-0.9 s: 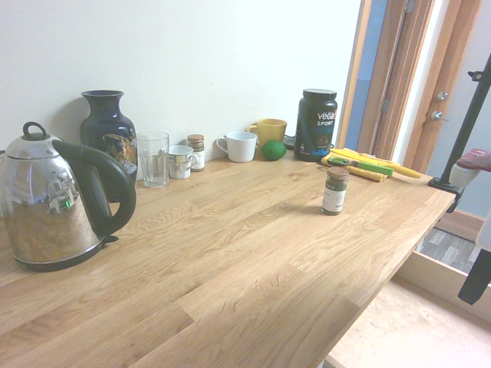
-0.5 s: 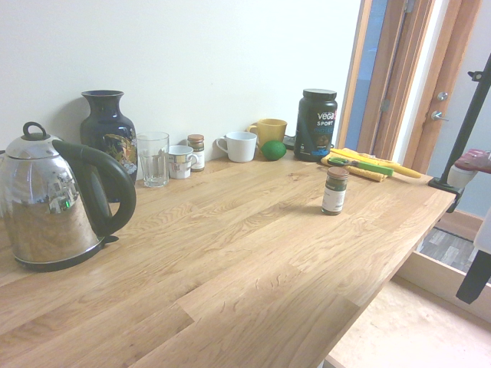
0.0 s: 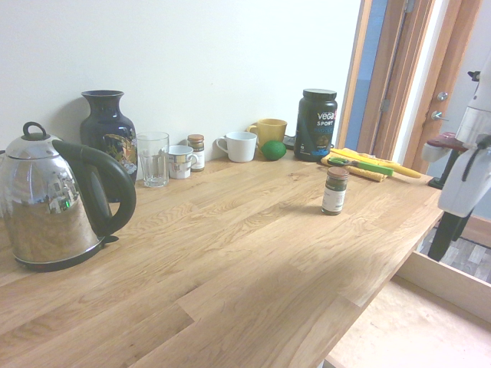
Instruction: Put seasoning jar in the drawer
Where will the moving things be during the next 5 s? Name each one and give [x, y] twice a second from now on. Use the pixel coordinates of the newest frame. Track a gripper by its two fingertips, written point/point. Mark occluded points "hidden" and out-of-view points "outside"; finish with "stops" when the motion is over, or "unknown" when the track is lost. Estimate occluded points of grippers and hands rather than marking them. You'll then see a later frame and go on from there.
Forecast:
seasoning jar with white label and copper lid: [335, 192] [335, 192] [335, 192] [335, 192] [335, 192] [333, 190] [332, 188] [336, 179] [383, 176] [459, 205] [463, 248]
robot gripper: [433, 258]/[454, 239] [399, 227]/[419, 214] [358, 215]/[380, 202] [336, 213]/[357, 202] [328, 210]/[349, 200] [326, 208]/[345, 200] [325, 206]/[341, 199] [328, 199]/[344, 192] [373, 199]/[388, 192] [453, 233]/[464, 223] [460, 276]/[470, 264]

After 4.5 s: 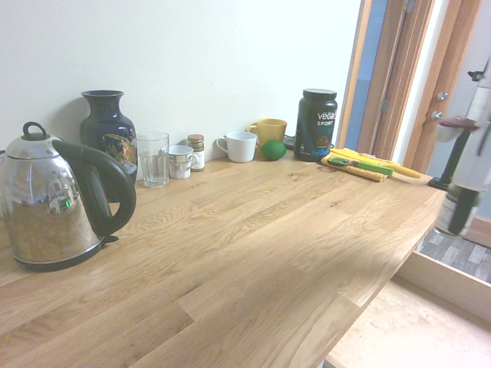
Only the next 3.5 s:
seasoning jar with white label and copper lid: [459, 205] [463, 248] [466, 290] [470, 333] [463, 349] [460, 355] stops
robot gripper: [453, 233]/[464, 223] [460, 276]/[470, 264] [466, 319]/[475, 306] [472, 362]/[481, 347] [464, 366]/[474, 362] [459, 366]/[472, 364] [455, 366]/[474, 359] [453, 366]/[475, 355]

